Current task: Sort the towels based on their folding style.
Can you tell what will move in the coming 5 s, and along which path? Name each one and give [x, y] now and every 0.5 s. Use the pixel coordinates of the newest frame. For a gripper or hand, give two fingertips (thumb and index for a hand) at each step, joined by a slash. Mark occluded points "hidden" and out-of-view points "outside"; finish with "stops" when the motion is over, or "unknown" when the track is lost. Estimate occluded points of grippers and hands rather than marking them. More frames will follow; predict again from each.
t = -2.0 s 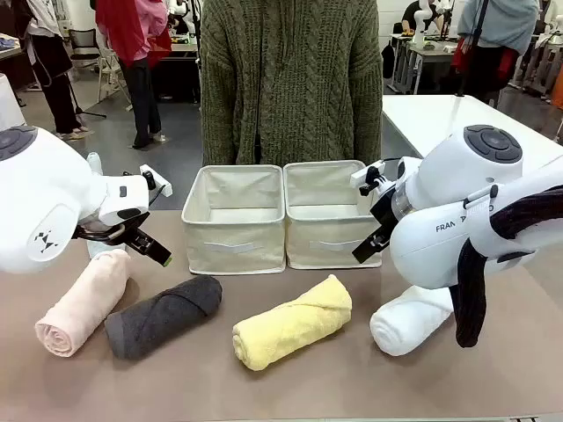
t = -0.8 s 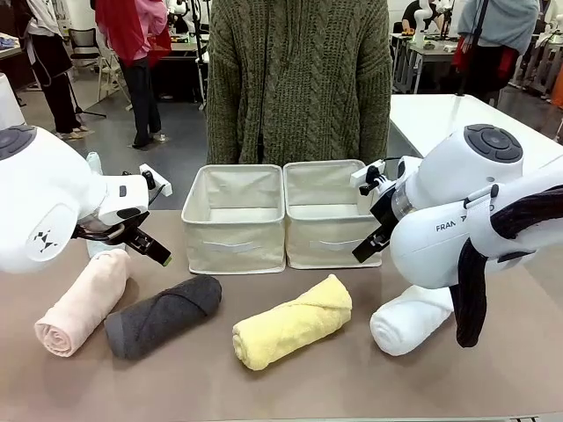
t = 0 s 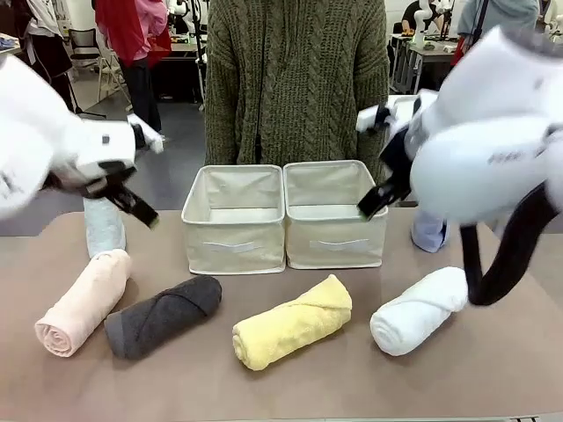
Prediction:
hand on the right: outside outside outside outside outside outside outside outside [360, 154]/[369, 166] [343, 107]/[358, 127] [297, 196]/[315, 234]
robot's left gripper: [156, 228]/[126, 207] [121, 159]/[86, 130] [121, 163]/[87, 134] [100, 156]/[87, 136] [9, 124]/[30, 114] outside outside outside stops
robot's right gripper: [396, 200]/[362, 219] [432, 134]/[388, 157] [431, 145]/[388, 168] [446, 130]/[419, 143] [551, 118]/outside outside outside outside stops

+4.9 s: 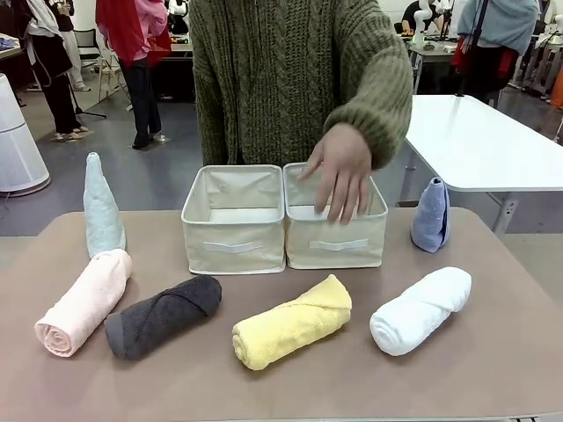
yellow rolled towel: [293, 324] [293, 324] [293, 323] [299, 300] [315, 203] [329, 133] [328, 152] [327, 183] [328, 198] stops
hand on the left: outside outside outside outside outside [247, 170]/[241, 182] [277, 150]/[274, 166] [293, 144]/[293, 161] [293, 145]/[293, 163] [292, 146]/[293, 163] [270, 159]/[264, 172]
hand on the right: [300, 178]/[318, 212] [287, 272]/[304, 321] [288, 298]/[301, 347] [295, 275]/[304, 317] [315, 183]/[318, 219] [331, 117]/[327, 145] [332, 133]/[326, 161] [328, 163]/[325, 192] [321, 182]/[320, 208] [317, 185]/[316, 210] [348, 147]/[347, 163]
robot's left gripper: outside outside outside outside outside [50, 113]/[22, 119] [80, 139]/[42, 146] [83, 142]/[45, 147] [90, 149]/[52, 152] [105, 159]/[65, 159] [106, 174]/[76, 174]

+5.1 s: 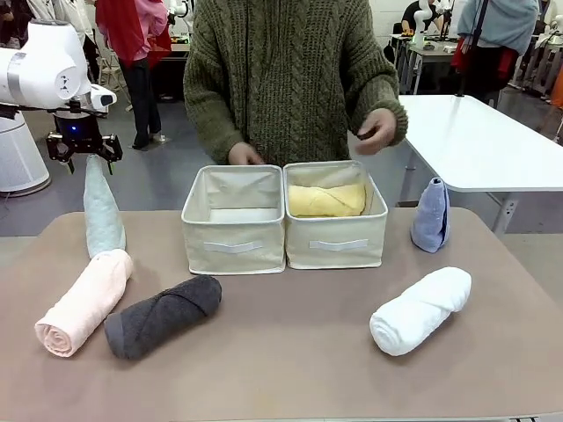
pink rolled towel: [85, 302] [85, 302] [85, 302] [85, 302] [85, 302] [85, 302] [86, 303] [87, 303] [84, 296] [89, 247] [165, 120]
pale mint triangle-folded towel: [104, 214] [104, 214] [101, 214] [47, 192] [11, 187] [4, 206] hidden hidden hidden hidden hidden
hand on the left: [263, 164]/[254, 175] outside outside outside [195, 142]/[190, 157] [162, 151]/[143, 168] [137, 198]/[105, 213] [118, 270]/[73, 280] [108, 282]/[66, 282] [110, 231]/[77, 233] [161, 98]/[164, 156]
hand on the right: [359, 134]/[358, 148] outside outside outside outside outside outside outside outside outside [373, 201]/[384, 212]
robot's left gripper: [101, 177]/[84, 177] [96, 173]/[90, 173] [94, 175]/[88, 175] [86, 167]/[81, 166] [37, 135]/[33, 134] [44, 158]/[40, 156] outside outside outside stops

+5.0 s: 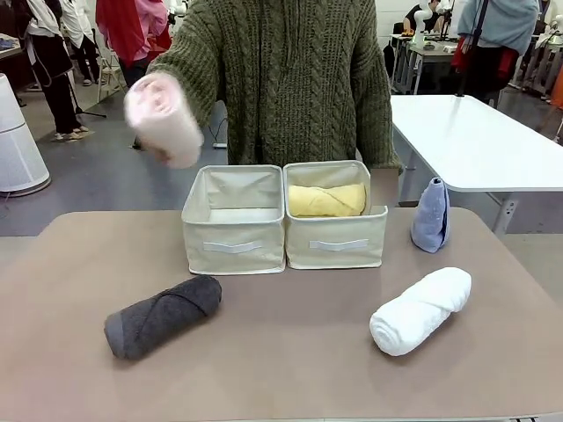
pink rolled towel: [165, 120] [281, 98] [325, 144] [337, 187] [333, 198] [330, 208] stops
pale mint triangle-folded towel: hidden hidden [23, 185] [16, 183] [83, 166] [142, 153] [163, 154] [178, 155] [151, 149] [21, 149] [6, 166]
hand on the left: [161, 98]/[164, 156] [274, 95]/[287, 124] [318, 138]/[328, 165] [340, 171]/[340, 195] [319, 194]/[328, 209] [304, 214]/[321, 220] [311, 215]/[330, 219] [317, 196]/[330, 202] [315, 138]/[314, 150] [260, 163]/[249, 171] outside
hand on the right: [373, 201]/[384, 212] [380, 187]/[383, 194] [376, 166]/[375, 179] [362, 158]/[368, 174] [361, 160]/[368, 175] [360, 162]/[369, 175] [362, 162]/[369, 175] [369, 162]/[370, 178] outside [374, 195]/[377, 206] outside
robot's left gripper: outside outside [33, 127]/[28, 125] [32, 126]/[27, 123] [96, 92]/[95, 87] [167, 102]/[167, 97] [182, 103]/[182, 99] [208, 108]/[209, 104] [182, 94]/[183, 91] outside outside

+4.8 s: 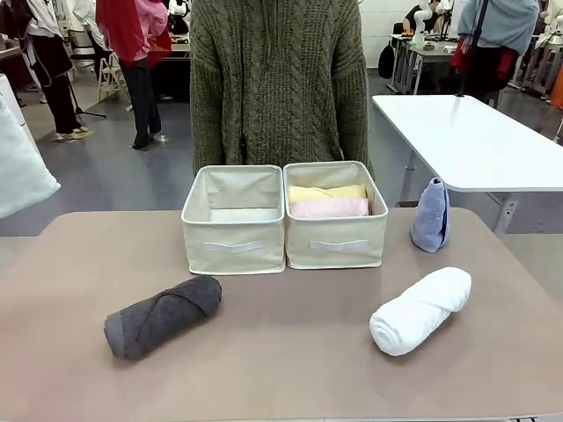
dark grey rolled towel: [163, 316] [163, 316] [163, 316] [163, 316] [163, 316] [163, 316] [163, 316] [163, 316] [164, 311] [173, 281] [181, 251]
pale mint triangle-folded towel: [5, 167] [7, 164] [11, 161] [30, 155] [126, 143] [160, 145] [104, 142] [56, 143] [27, 148] [23, 149] [19, 150]
hand on the left: outside outside outside outside outside outside outside [230, 150]/[225, 166] [189, 216]/[186, 241] [194, 212]/[186, 239] [199, 207]/[186, 237]
robot's left gripper: outside outside outside [44, 102]/[47, 97] [143, 96]/[146, 91] [183, 102]/[186, 99] [155, 99]/[158, 95] [34, 85]/[38, 79] [33, 93]/[36, 88] [31, 92]/[34, 86] [14, 88]/[16, 83]

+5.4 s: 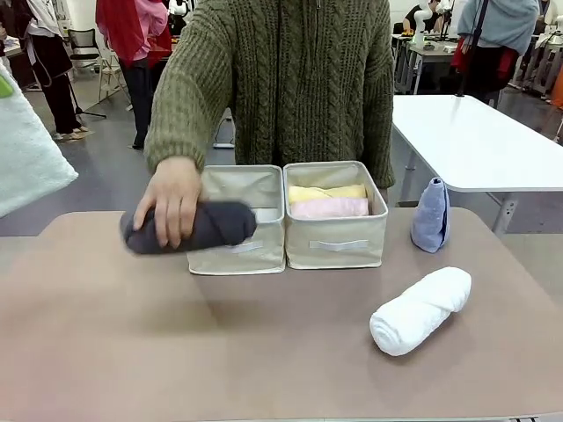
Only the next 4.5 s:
dark grey rolled towel: [188, 227] [267, 185] [347, 142] [343, 174] [340, 206] [337, 216] [334, 222] [331, 227] stops
pale mint triangle-folded towel: [16, 151] [51, 137] [86, 123] [111, 121] [136, 119] [165, 135] [195, 156] [225, 176] [238, 185] [242, 191]
hand on the left: [203, 204]/[186, 236] [274, 164]/[267, 194] [345, 124]/[347, 153] [344, 158]/[343, 183] [343, 192]/[340, 212] [335, 204]/[336, 221] [325, 210]/[333, 224] [315, 217]/[330, 228] [346, 181]/[348, 205] [302, 142]/[303, 158]
hand on the right: [377, 200]/[382, 209] [376, 182]/[378, 192] [375, 164]/[374, 175] [370, 164]/[372, 175] [364, 165]/[370, 175] [363, 166]/[369, 175] [363, 166]/[369, 175] [363, 166]/[369, 175] [374, 177]/[377, 185] [380, 196]/[383, 204]
robot's left gripper: [4, 92]/[6, 87] [9, 94]/[11, 89] [112, 74]/[115, 68] [161, 73]/[164, 69] [159, 72]/[162, 67] [246, 108]/[250, 104] [250, 127]/[254, 124] [252, 144]/[255, 141] [261, 150]/[263, 147] [266, 154]/[269, 151]

